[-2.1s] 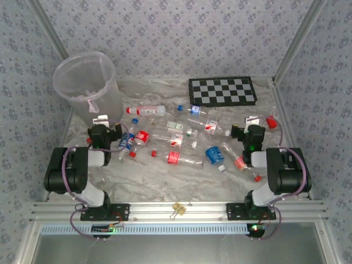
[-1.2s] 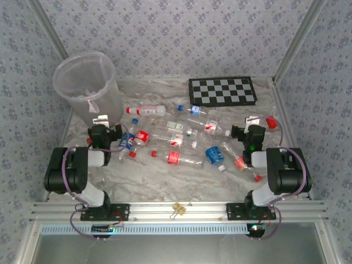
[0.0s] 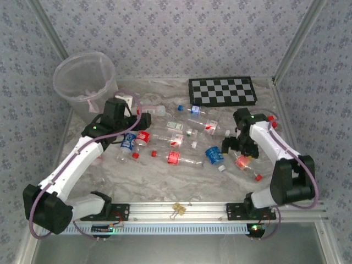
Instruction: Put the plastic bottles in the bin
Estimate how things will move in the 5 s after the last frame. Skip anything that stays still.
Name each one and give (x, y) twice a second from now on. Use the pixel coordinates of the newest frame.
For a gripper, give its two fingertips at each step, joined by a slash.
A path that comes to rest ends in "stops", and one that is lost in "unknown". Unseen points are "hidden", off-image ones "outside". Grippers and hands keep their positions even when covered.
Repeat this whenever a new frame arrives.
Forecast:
clear bottle with red label and red cap: (240, 160) (242, 153) (244, 143) (246, 134) (246, 132) (216, 109) (205, 108) (194, 110) (184, 111) (163, 93) (142, 80)
left gripper: (150, 114)/(150, 123) (150, 116)/(150, 124) (150, 117)/(150, 126) (149, 119)/(150, 127) (151, 117)/(152, 125) (160, 106)/(162, 114) (167, 105)/(169, 112) (174, 104)/(176, 111) (181, 103)/(183, 110) (162, 86)/(164, 92) (142, 74)/(144, 80)
right gripper: (224, 153)/(251, 157) (229, 151)/(253, 156) (232, 144)/(255, 151) (235, 137)/(257, 146) (233, 138)/(247, 147) (213, 116)/(213, 123) (202, 116)/(202, 124) (192, 119)/(192, 126) (182, 121)/(183, 128) (188, 115)/(188, 123) (194, 111)/(195, 120)

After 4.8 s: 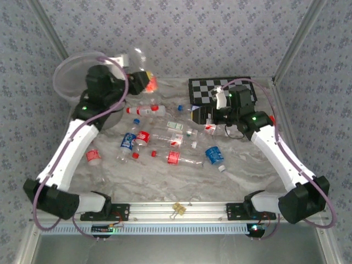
clear bottle with red label and red cap: (149, 80) (129, 81) (109, 83) (94, 87) (98, 99) (102, 105) stops
clear bottle with blue label and white cap: (212, 151) (212, 151) (212, 151) (212, 151) (212, 151) (212, 151) (212, 151) (213, 149) (204, 126) (194, 114) (185, 102)
left gripper: (149, 73)/(150, 79) (130, 75)/(131, 81) (111, 77)/(113, 83) (97, 80)/(99, 86) (103, 88)/(102, 93) (110, 82)/(106, 91) (114, 74)/(114, 85) (143, 92)/(144, 103) (176, 103)/(178, 111) (191, 105)/(192, 113) (186, 95)/(187, 102)
right gripper: (193, 111)/(193, 119) (198, 113)/(198, 122) (203, 114)/(203, 124) (208, 117)/(208, 126) (216, 120)/(215, 129) (218, 127)/(217, 136) (209, 143)/(210, 152) (208, 148)/(215, 156) (203, 130)/(206, 137) (195, 118)/(196, 125) (201, 117)/(201, 125)

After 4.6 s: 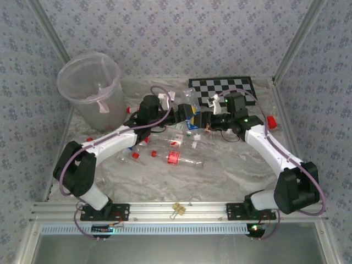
clear bottle with blue label and white cap: (192, 112) (183, 100) (173, 87) (137, 68) (96, 66) (87, 76) (94, 88) (97, 101) hidden hidden hidden
left gripper: (193, 106)/(194, 113) (184, 92)/(185, 99) (174, 79)/(176, 86) (139, 60)/(142, 69) (99, 59)/(102, 67) (90, 69)/(92, 77) (101, 82)/(102, 89) (106, 88)/(105, 94) (109, 83)/(109, 90) (116, 85)/(117, 94) (131, 98)/(132, 108)
right gripper: (194, 116)/(194, 123) (203, 117)/(203, 125) (212, 119)/(211, 127) (215, 121)/(214, 130) (213, 123)/(213, 132) stops

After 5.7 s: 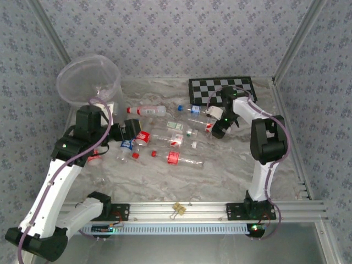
clear bottle with red-and-white label and white cap: (207, 125) (208, 126) (208, 113) (205, 104) (201, 105) (198, 105) (194, 101) (177, 94) (144, 91) (110, 87) (92, 91)
left gripper: (139, 120)/(141, 130) (142, 116)/(144, 125) (149, 105)/(151, 115) (169, 99)/(172, 108) (189, 96)/(192, 105) (199, 94)/(201, 102) (197, 88)/(198, 95) (180, 78)/(182, 86) (148, 77)/(150, 84) (115, 75)/(117, 83) (97, 79)/(98, 86)
right gripper: (218, 126)/(216, 136) (219, 126)/(216, 135) (218, 118)/(215, 126) (209, 117)/(208, 125) (200, 121)/(201, 129) (196, 122)/(197, 131) (196, 125)/(197, 135) (199, 128)/(201, 138) (202, 130)/(204, 140) (204, 131)/(206, 141) (205, 133)/(207, 143)

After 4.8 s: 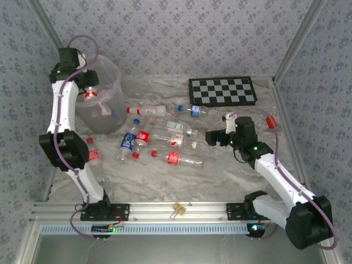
clear bottle with red-and-white label and white cap: (90, 85) (94, 99) hidden hidden hidden hidden hidden hidden hidden hidden hidden
small bottle with blue label and blue cap: (194, 111) (194, 111) (194, 111) (194, 111) (194, 111) (194, 111) (194, 111) (194, 111) (194, 111) (200, 112) (201, 112)
left gripper: (95, 74)/(97, 82) (100, 86)/(100, 93) (97, 82)/(99, 94) (92, 78)/(95, 90) (103, 76)/(105, 89) (133, 90)/(134, 102) (141, 108)/(142, 118) (143, 112)/(145, 122) (143, 108)/(145, 118) (152, 101)/(155, 110) (174, 94)/(177, 103)
right gripper: (206, 133)/(207, 142) (205, 133)/(207, 143) (205, 133)/(207, 143) (203, 137)/(206, 147) (204, 133)/(207, 143) (203, 123)/(207, 132) (205, 115)/(205, 125) (204, 111)/(202, 120) (204, 110)/(202, 119) (209, 113)/(207, 122) (208, 118)/(206, 126)

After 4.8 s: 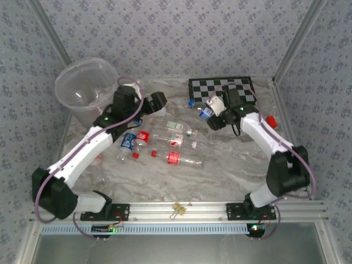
small bottle with blue label and blue cap: (205, 112) (196, 112) (181, 97) (167, 83) (152, 69) (108, 71) (91, 87) (95, 101) (98, 106) hidden (102, 108)
left gripper: (164, 93)/(167, 102) (188, 95)/(191, 104) (176, 84)/(179, 93) (164, 73)/(166, 82) (152, 62)/(154, 71) (109, 63)/(112, 72) (94, 77)/(96, 86) (99, 87)/(100, 96) (100, 87)/(102, 98) (99, 86)/(104, 98) (112, 93)/(115, 105)
right gripper: (212, 117)/(210, 124) (202, 121)/(200, 128) (200, 123)/(200, 131) (198, 125)/(200, 135) (196, 128)/(200, 138) (195, 131)/(200, 142) (196, 133)/(200, 143) (196, 134)/(200, 144) (194, 136)/(199, 145) (191, 137)/(196, 145) (188, 130)/(190, 139)

